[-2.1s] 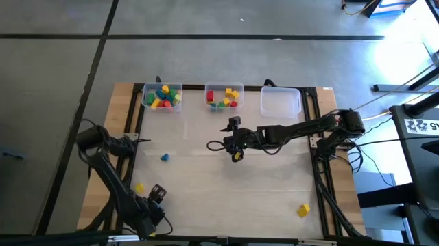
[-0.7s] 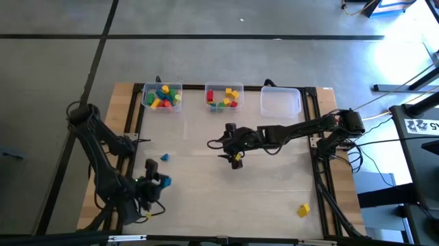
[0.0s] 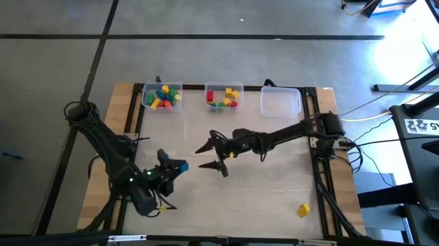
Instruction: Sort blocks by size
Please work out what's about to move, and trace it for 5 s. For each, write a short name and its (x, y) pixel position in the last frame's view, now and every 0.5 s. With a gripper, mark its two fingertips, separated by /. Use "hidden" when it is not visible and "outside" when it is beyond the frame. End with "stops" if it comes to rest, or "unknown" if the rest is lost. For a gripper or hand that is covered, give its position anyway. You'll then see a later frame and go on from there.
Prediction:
blue cube: (184, 167) (193, 165) (200, 164) (200, 164) (200, 161) (199, 140) (209, 118) hidden hidden hidden hidden
robot's left gripper: (185, 162)/(185, 167) (199, 159)/(199, 164) (203, 159)/(202, 164) (203, 159)/(202, 165) (195, 164)/(195, 172) (182, 171)/(183, 183) (173, 162)/(176, 173) (172, 159)/(176, 168) (181, 164)/(184, 173) stops
robot's right gripper: (198, 167)/(195, 154) (198, 171)/(193, 158) (198, 174)/(192, 161) (197, 171)/(193, 164) (197, 169)/(194, 162) (195, 147)/(193, 140) (204, 122)/(204, 116) (220, 99)/(221, 94) (225, 90)/(227, 83) (225, 92)/(227, 83) (237, 118)/(236, 107)

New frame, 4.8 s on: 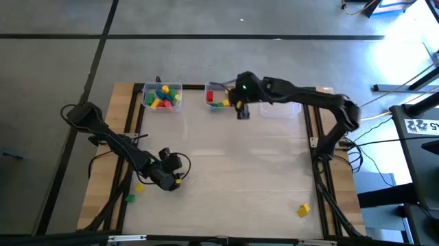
robot's right gripper: (231, 105)/(231, 94) (249, 141)/(246, 129) (262, 165)/(260, 154) (287, 195)/(285, 183) (303, 209)/(298, 198) (306, 218)/(301, 207) (306, 216)/(300, 206) (302, 211)/(299, 205) (289, 197)/(287, 191) (280, 169)/(278, 163) (279, 137)/(279, 131)

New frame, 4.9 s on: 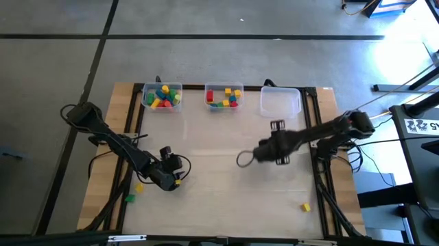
robot's right gripper: (278, 142)/(278, 136) (280, 117)/(280, 111) (275, 106)/(277, 101) (276, 106)/(279, 100) (276, 110)/(279, 100) (277, 128)/(278, 118) (273, 149)/(274, 138) (278, 172)/(277, 160) (300, 202)/(298, 190) (307, 216)/(305, 204) (307, 213)/(305, 201)

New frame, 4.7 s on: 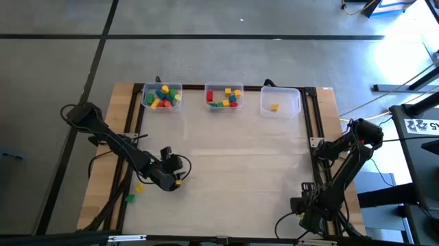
robot's left gripper: (183, 163)/(185, 172) (183, 163)/(185, 172) (183, 163)/(185, 172) (183, 163)/(185, 172) (183, 163)/(185, 172) (183, 163)/(185, 172) (183, 162)/(186, 171) (183, 162)/(186, 171) (183, 162)/(186, 171) (172, 157)/(177, 165) (161, 153)/(168, 159)
robot's right gripper: (308, 215)/(306, 203) (307, 212)/(304, 200) (306, 209)/(305, 202) (298, 205)/(296, 198) (278, 182)/(276, 176) (268, 153)/(266, 147) (275, 119)/(275, 113) (274, 101)/(276, 96) (272, 103)/(277, 94) (265, 109)/(269, 99) (263, 109)/(267, 99)

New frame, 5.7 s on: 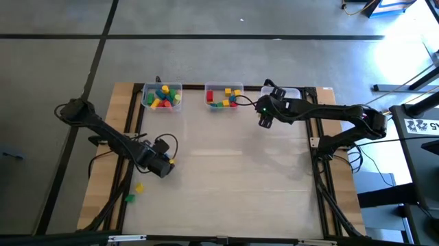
small blue block: hidden hidden (182, 163) (195, 162) (201, 158) (203, 155) stops
robot's left gripper: (163, 154)/(168, 159) (165, 157)/(168, 159) (179, 160)/(181, 164) (198, 162)/(198, 166) (205, 155)/(206, 159) (206, 153)/(207, 157) (206, 151)/(208, 156) (206, 151)/(208, 156) (206, 151)/(208, 156) (206, 152)/(208, 156) (206, 151)/(208, 159)
robot's right gripper: (263, 109)/(267, 99) (260, 112)/(264, 102) (242, 129)/(243, 118) (223, 152)/(223, 140) (206, 163)/(207, 151) (201, 163)/(202, 150) (197, 160)/(199, 145) (198, 156)/(200, 146) stops

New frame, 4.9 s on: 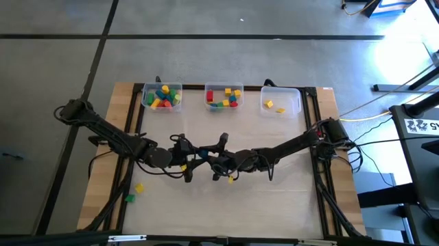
small blue block: (203, 154) (203, 155) (210, 148) (230, 126) hidden hidden hidden hidden hidden hidden hidden
robot's left gripper: (206, 151)/(208, 159) (202, 153)/(204, 161) (189, 153)/(190, 161) (185, 157)/(186, 165) (185, 160)/(187, 168) (185, 160)/(187, 168) (185, 160)/(187, 168) (191, 152)/(193, 160) (182, 168)/(181, 181) (157, 180)/(152, 192) (149, 182)/(143, 192)
robot's right gripper: (198, 154)/(199, 149) (198, 156)/(199, 150) (204, 149)/(204, 144) (227, 126)/(228, 121) (255, 103)/(257, 98) (275, 100)/(276, 95) (276, 102)/(279, 97) (270, 107)/(275, 95) (260, 112)/(264, 100) (258, 115)/(262, 103) (256, 114)/(261, 102)

